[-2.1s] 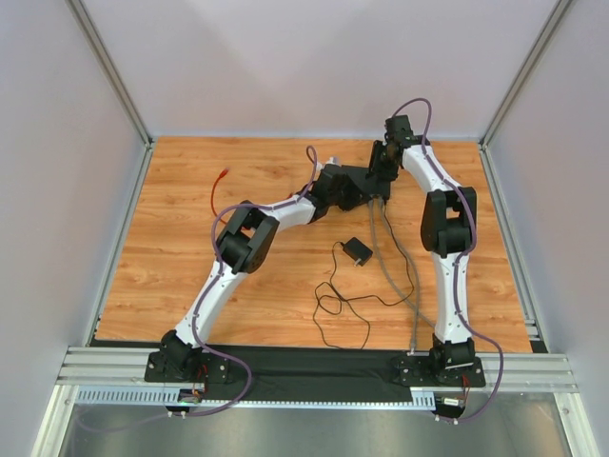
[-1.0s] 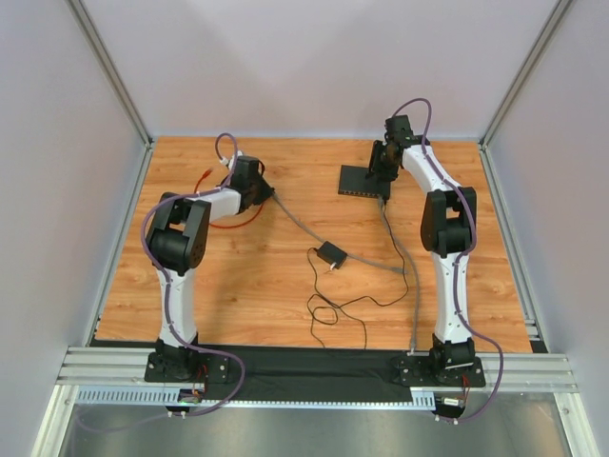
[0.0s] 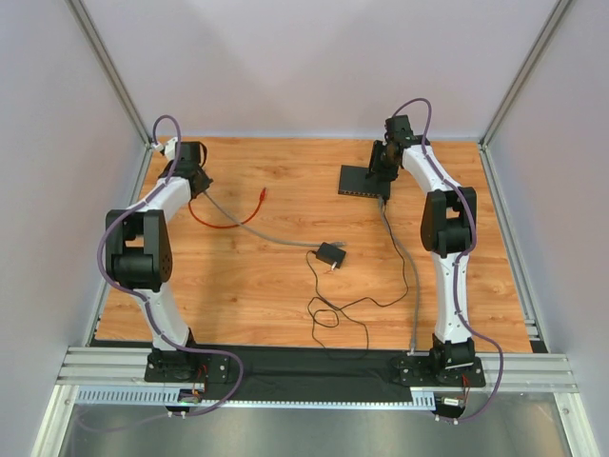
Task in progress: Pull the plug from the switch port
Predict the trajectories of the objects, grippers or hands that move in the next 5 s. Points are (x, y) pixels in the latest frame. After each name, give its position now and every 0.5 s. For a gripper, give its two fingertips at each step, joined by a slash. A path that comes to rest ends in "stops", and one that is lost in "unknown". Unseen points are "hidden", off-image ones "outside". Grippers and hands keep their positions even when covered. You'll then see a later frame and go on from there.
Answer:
robot's left gripper: (200, 187)/(200, 186) (203, 182)/(215, 174) (325, 180)/(333, 177) (373, 196)/(380, 194) (372, 206)/(378, 203) (376, 205)/(383, 200) (374, 202)/(379, 196) (376, 201)/(380, 196) stops
robot's right gripper: (368, 178)/(378, 181) (368, 178)/(378, 181) (369, 178)/(378, 181) (377, 176)/(386, 180) stops

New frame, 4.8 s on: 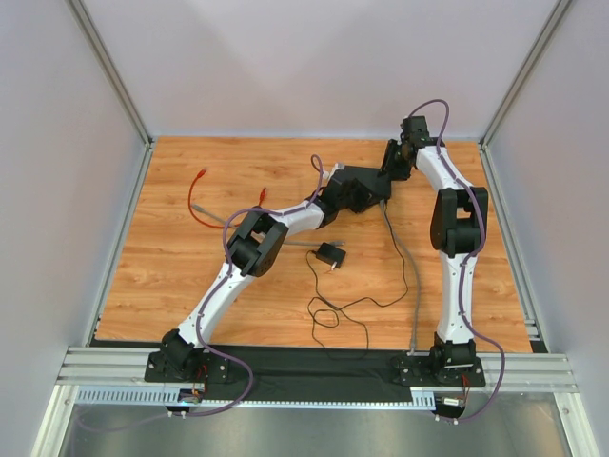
gray ethernet cable: (416, 271) (423, 271) (425, 272) (407, 267) (351, 235) (297, 213) (283, 210) stops
robot's left gripper: (379, 199)/(380, 198) (378, 203)/(379, 202) (374, 206)/(375, 205) (345, 211)/(346, 211) (286, 170)/(287, 170) (224, 170)/(225, 170) (212, 178)/(217, 175) (240, 158)/(258, 149) (340, 176)/(350, 172) (376, 192)/(383, 189) (383, 205)/(389, 203)

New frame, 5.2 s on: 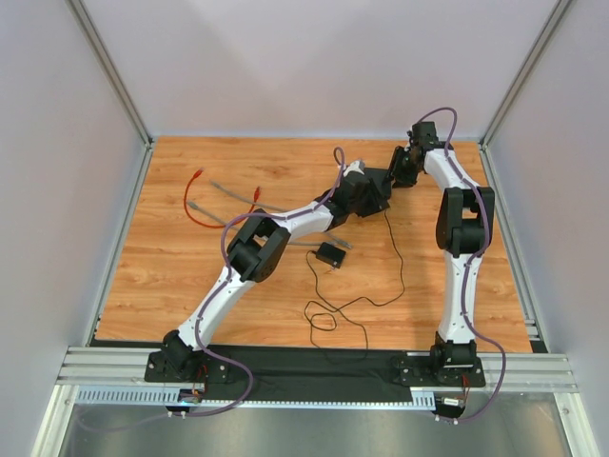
robot's right gripper: (384, 183)/(392, 186) (383, 182)/(391, 186) (383, 183)/(391, 186) (383, 187)/(390, 191) (383, 187)/(390, 190) (381, 187)/(387, 190) (381, 185)/(387, 188) (380, 183)/(386, 186) (381, 190)/(388, 194) (385, 209)/(391, 212) (382, 206)/(386, 207)

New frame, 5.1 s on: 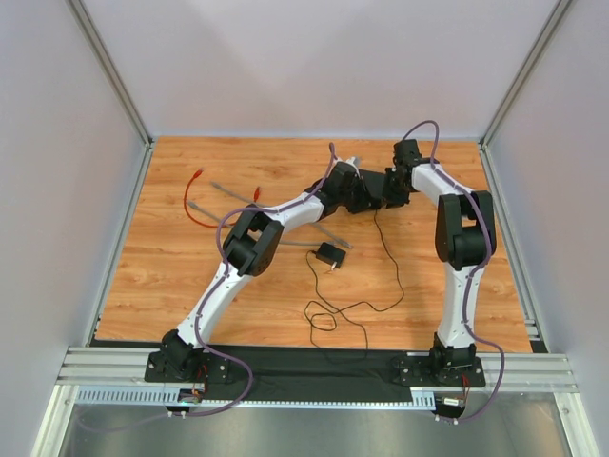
robot's left gripper: (379, 208)/(379, 208) (378, 207)/(378, 207) (377, 205)/(377, 205) (377, 205)/(377, 205) (388, 221)/(388, 221) (370, 226)/(370, 226) (355, 231)/(355, 231) (347, 224)/(351, 224) (318, 204)/(331, 203) (273, 184)/(288, 181) (272, 187)/(285, 183)
robot's right gripper: (381, 205)/(385, 206) (380, 204)/(385, 205) (381, 202)/(386, 203) (381, 201)/(386, 203) (382, 192)/(387, 194) (382, 194)/(390, 196) (364, 190)/(374, 193) (350, 185)/(360, 187) (335, 175)/(347, 176) (324, 186)/(337, 183) (336, 185)/(351, 181)

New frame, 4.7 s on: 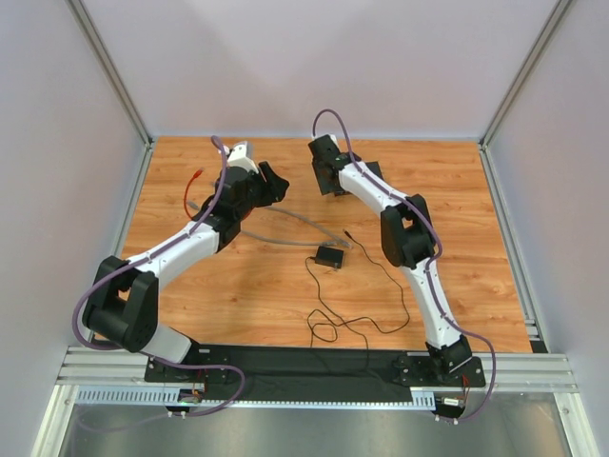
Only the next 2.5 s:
black network switch: (358, 178) (368, 174) (389, 169) stops
robot's left gripper: (273, 186)/(287, 183) (274, 186)/(287, 182) (281, 192)/(293, 188) (277, 191)/(299, 186) (275, 250)/(295, 247) (264, 272)/(276, 276)
robot's right gripper: (332, 189)/(346, 185) (347, 179)/(362, 176) (364, 171)/(379, 170) (347, 172)/(373, 168) (369, 241)/(399, 243) (373, 274)/(395, 279)

